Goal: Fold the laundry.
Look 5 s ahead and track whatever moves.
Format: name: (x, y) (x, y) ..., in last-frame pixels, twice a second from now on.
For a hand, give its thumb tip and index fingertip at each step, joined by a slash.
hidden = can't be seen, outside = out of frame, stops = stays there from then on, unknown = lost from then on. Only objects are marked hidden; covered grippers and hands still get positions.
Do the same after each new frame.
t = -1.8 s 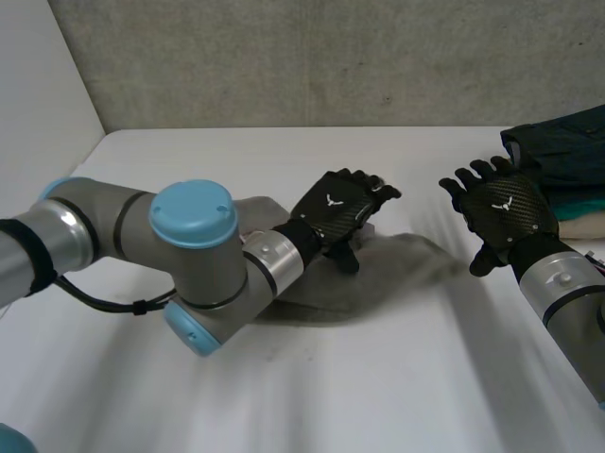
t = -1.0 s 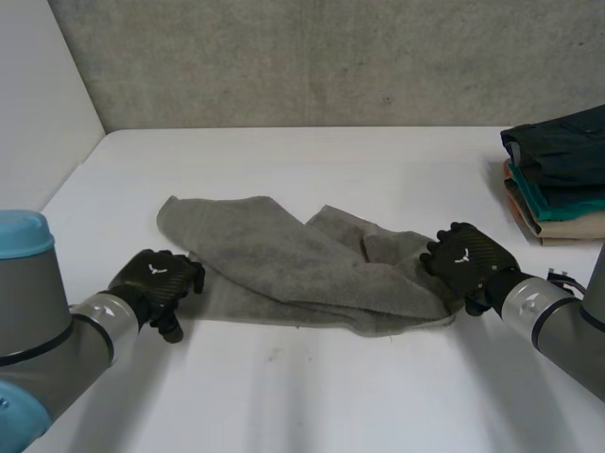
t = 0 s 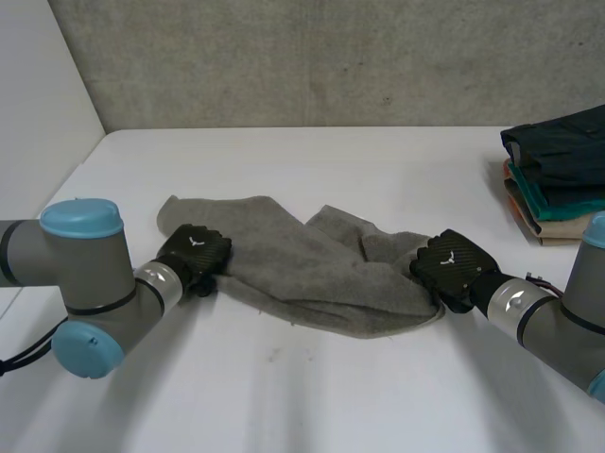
grey towel: (304, 266) (313, 241) (325, 185) (344, 60) (327, 146) (313, 215) (311, 214) (306, 164) (300, 103) (295, 42) (307, 253)
left robot hand: (207, 290)/(221, 271) (180, 212)/(191, 189) (158, 149)/(167, 123) outside outside (169, 187)/(178, 159) (164, 189)/(172, 163) (144, 153)/(151, 128) (120, 107)/(125, 84) (95, 61)/(99, 40) (122, 309)/(143, 279)
right robot hand: (452, 306)/(416, 273) (478, 229)/(453, 201) (499, 168)/(482, 144) outside outside (458, 251)/(438, 203) (423, 244)/(406, 216) (437, 189)/(424, 164) (463, 121)/(453, 96) (490, 54)/(483, 28) (506, 283)/(474, 251)

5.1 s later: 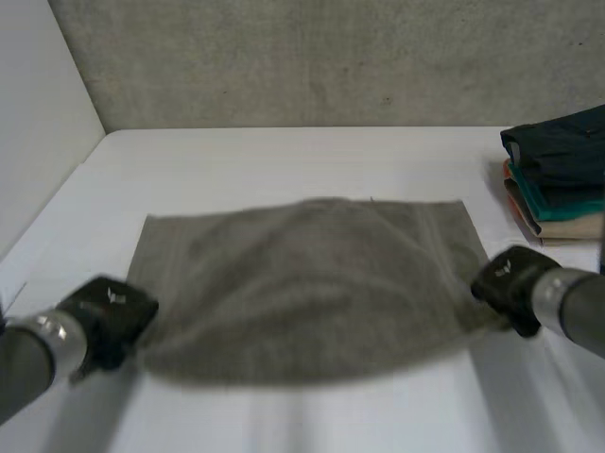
grey towel: (312, 291) (314, 263) (326, 268) (338, 273) (351, 278) (330, 279) (309, 279) (304, 279) (288, 276) (281, 281) (278, 287)
left robot hand: (123, 359)/(147, 327) (140, 243)/(151, 222) (142, 244)/(155, 199) (144, 245)/(159, 177) (146, 245)/(164, 155) (216, 271)/(238, 186) (286, 297)/(313, 217) (211, 270)/(225, 200) (157, 249)/(163, 157) (186, 279)/(187, 190) (233, 321)/(229, 242)
right robot hand: (515, 327)/(478, 293) (475, 213)/(460, 192) (474, 220)/(456, 193) (472, 227)/(452, 195) (470, 234)/(447, 196) (429, 270)/(404, 227) (387, 305)/(361, 257) (399, 312)/(373, 272) (270, 328)/(243, 295) (268, 328)/(241, 280) (307, 322)/(282, 254)

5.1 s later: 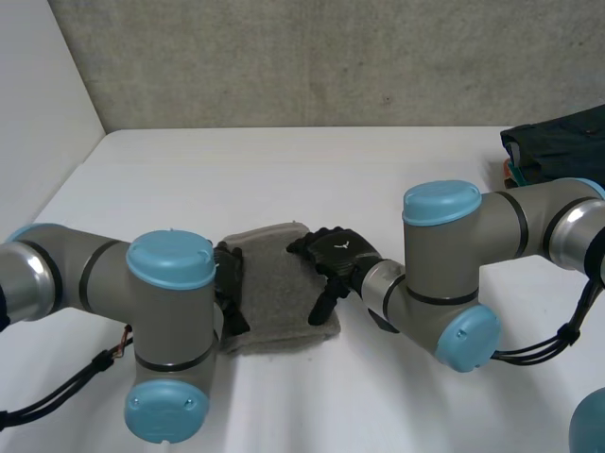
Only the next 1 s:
left robot hand: (242, 329)/(237, 252) (278, 231)/(323, 133) (296, 252)/(353, 155)
right robot hand: (315, 321)/(290, 249) (309, 346)/(262, 270) (288, 323)/(257, 277)

